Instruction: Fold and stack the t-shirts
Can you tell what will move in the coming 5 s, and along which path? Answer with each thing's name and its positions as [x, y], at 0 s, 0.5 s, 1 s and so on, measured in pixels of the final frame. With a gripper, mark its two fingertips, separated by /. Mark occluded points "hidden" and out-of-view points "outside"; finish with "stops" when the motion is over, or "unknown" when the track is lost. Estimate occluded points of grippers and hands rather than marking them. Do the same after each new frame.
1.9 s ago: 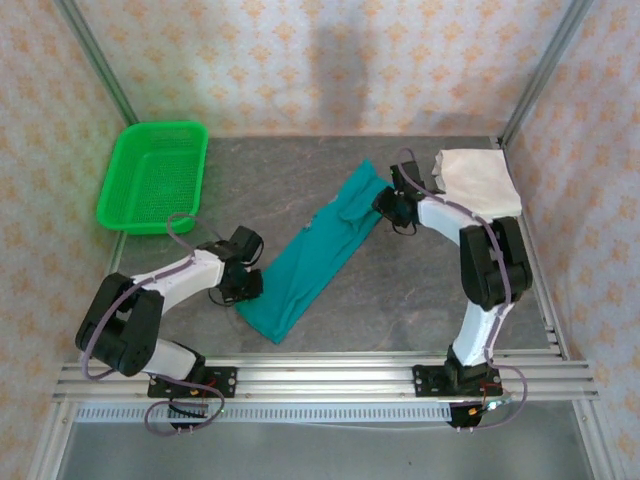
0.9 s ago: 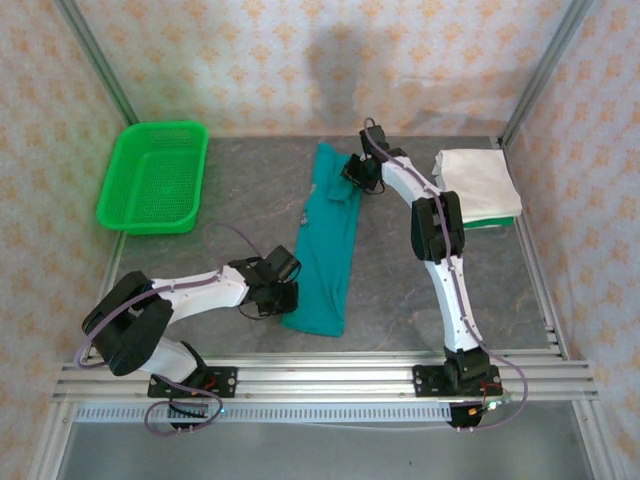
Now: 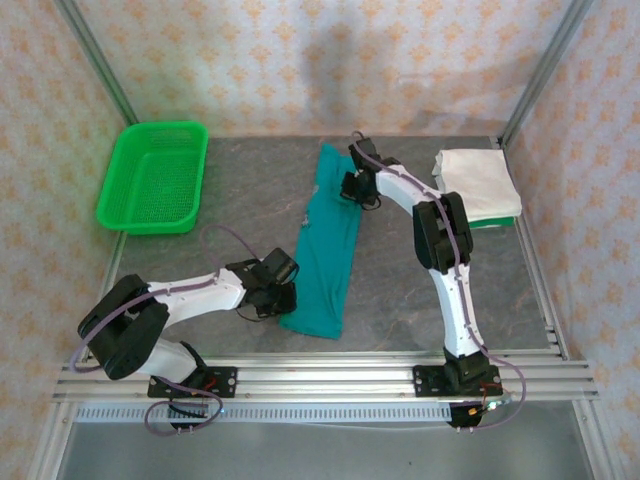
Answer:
robot's left gripper: [290, 307]/[290, 307] [289, 306]/[290, 306] [293, 305]/[294, 305] [292, 301]/[295, 301] [267, 303]/[299, 293] [262, 319]/[293, 309] [264, 320]/[291, 311] [264, 320]/[293, 310] [278, 319]/[293, 313] [282, 319]/[288, 317] [287, 315]/[293, 312]
robot's right gripper: [347, 196]/[350, 197] [341, 194]/[349, 196] [333, 190]/[343, 191] [328, 185]/[353, 188] [355, 203]/[387, 211] [342, 295]/[366, 304] [338, 318]/[348, 323] [341, 320]/[341, 320] stops

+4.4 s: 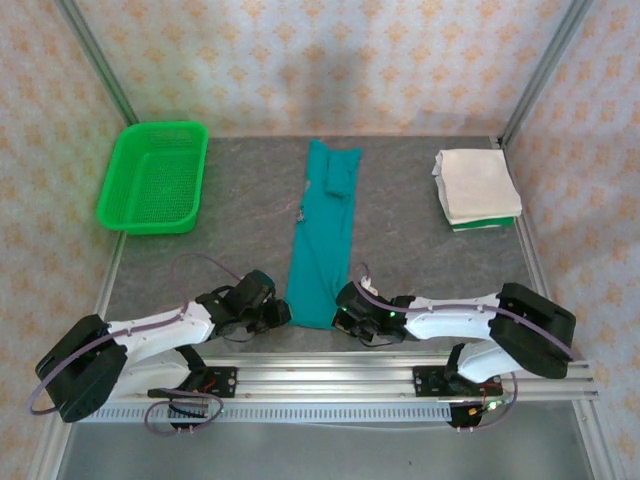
teal t-shirt: [324, 236] [324, 236] [324, 236] [324, 236] [325, 242] [326, 237] [328, 222] [327, 216] [328, 213] stops
robot's left gripper: [282, 319]/[289, 316] [286, 316]/[293, 313] [286, 314]/[291, 312] [285, 315]/[289, 314] [287, 316]/[287, 316] [285, 316]/[285, 316] [291, 261]/[291, 261] [294, 232]/[294, 232] [299, 219]/[299, 219] stops
robot's right gripper: [338, 321]/[338, 321] [337, 320]/[337, 320] [337, 321]/[337, 321] [337, 321]/[337, 321] [339, 320]/[339, 320] [342, 322]/[342, 322] [347, 274]/[347, 274] [347, 246]/[347, 246] [350, 232]/[350, 232] stops

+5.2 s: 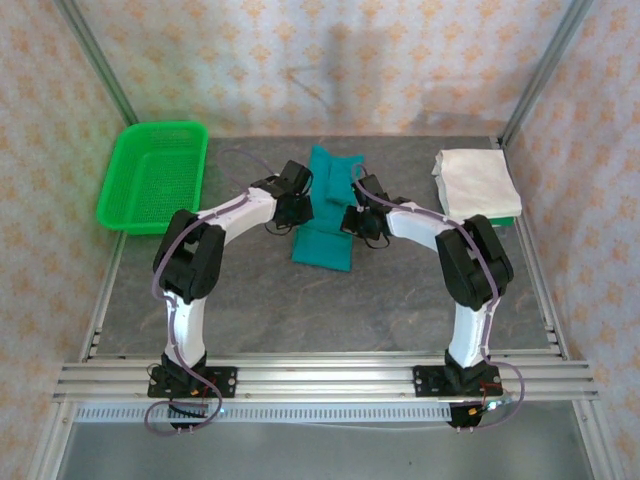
teal t-shirt: [329, 211] [329, 211] [329, 211] [329, 210] [329, 209] [329, 209] [329, 209] [329, 209] [330, 224] [332, 239] [333, 252]
robot's left gripper: [300, 217]/[300, 217] [284, 216]/[305, 210] [294, 250]/[301, 247] [296, 258]/[301, 256] [291, 256]/[302, 251] [246, 242]/[273, 228] [224, 258]/[254, 242] [222, 261]/[252, 245] [222, 262]/[253, 247] [233, 263]/[261, 247] [271, 248]/[293, 235]
robot's right gripper: [349, 227]/[349, 227] [345, 216]/[361, 221] [319, 227]/[333, 231] [319, 209]/[332, 215] [331, 195]/[347, 200] [321, 255]/[337, 238] [311, 274]/[316, 256] [318, 265]/[322, 249] [319, 258]/[319, 258] [327, 276]/[327, 276] [336, 302]/[336, 302]

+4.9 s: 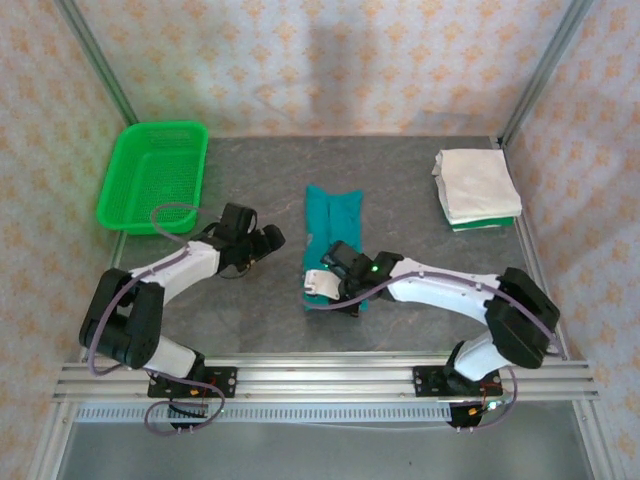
teal t-shirt: [333, 250] [335, 258] [335, 257] [335, 254] [335, 253] [335, 253] [335, 248] [336, 241] [337, 233] [336, 228] [334, 225]
robot's left gripper: [255, 256]/[279, 240] [304, 229]/[312, 224] [307, 235]/[316, 230] [304, 234]/[315, 227] [302, 232]/[310, 227] [306, 239]/[308, 237] [308, 238]/[308, 238] [309, 236]/[309, 236] stops
robot's right gripper: [334, 299]/[334, 299] [340, 302]/[340, 302] [341, 299]/[341, 299] [339, 288]/[339, 288] [339, 288]/[339, 288] [339, 288]/[339, 288] [338, 273]/[338, 273] [340, 235]/[340, 235] [342, 213]/[342, 213] [336, 204]/[336, 204] [327, 197]/[327, 197]

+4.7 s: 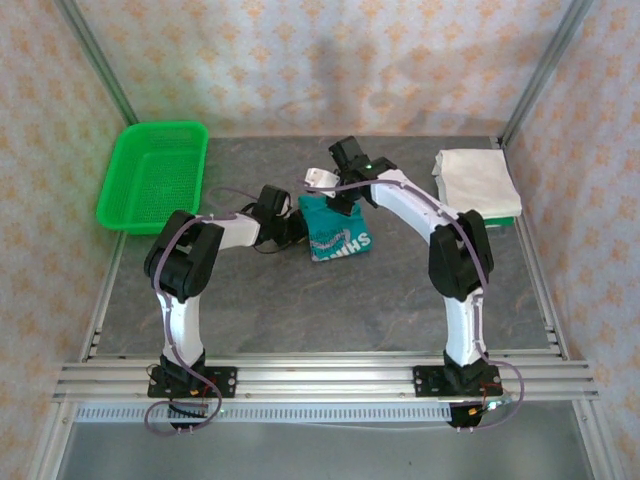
teal t-shirt: [335, 227] [333, 224] [331, 220] [331, 226] [331, 236] [333, 247] [336, 257] [335, 257] [332, 257] stops
robot's left gripper: [309, 233]/[309, 233] [308, 232]/[308, 232] [307, 232]/[307, 232] [293, 240]/[302, 233] [256, 243]/[278, 226] [265, 243]/[291, 229] [317, 229]/[328, 224] [311, 246]/[316, 244] [303, 244]/[308, 242] [297, 228]/[312, 221] [277, 259]/[297, 247]
robot's right gripper: [331, 200]/[331, 200] [326, 196]/[326, 196] [318, 200]/[327, 179] [331, 177]/[356, 162] [339, 212]/[353, 211] [343, 254]/[356, 252] [353, 231]/[370, 235] [330, 226]/[342, 231] [347, 215]/[365, 222] [340, 252]/[359, 252] [338, 252]/[352, 252]

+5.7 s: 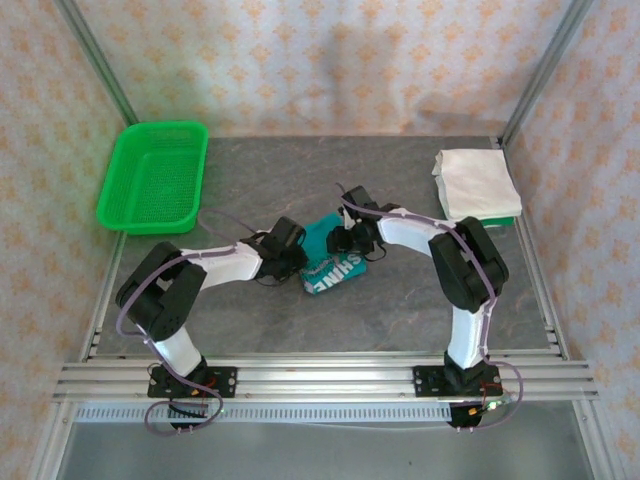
teal t-shirt: [328, 253] [335, 249] [342, 245] [387, 211] [434, 176] [459, 164] [468, 170] [473, 174] stops
robot's left gripper: [298, 264]/[301, 262] [301, 262]/[303, 261] [283, 253]/[311, 238] [296, 235]/[329, 237] [324, 226]/[355, 240] [331, 227]/[361, 244] [333, 227]/[362, 245] [333, 225]/[363, 243] [333, 224]/[363, 242] [329, 225]/[359, 243] [320, 223]/[352, 240]
robot's right gripper: [331, 249]/[347, 249] [335, 251]/[336, 251] [356, 238]/[357, 238] [406, 202]/[407, 202] [442, 166]/[442, 166] [468, 152]/[469, 151] [474, 165]/[475, 165] [488, 175]/[489, 175] [478, 168]/[514, 166] [461, 174]/[495, 178] [462, 176]/[496, 179]

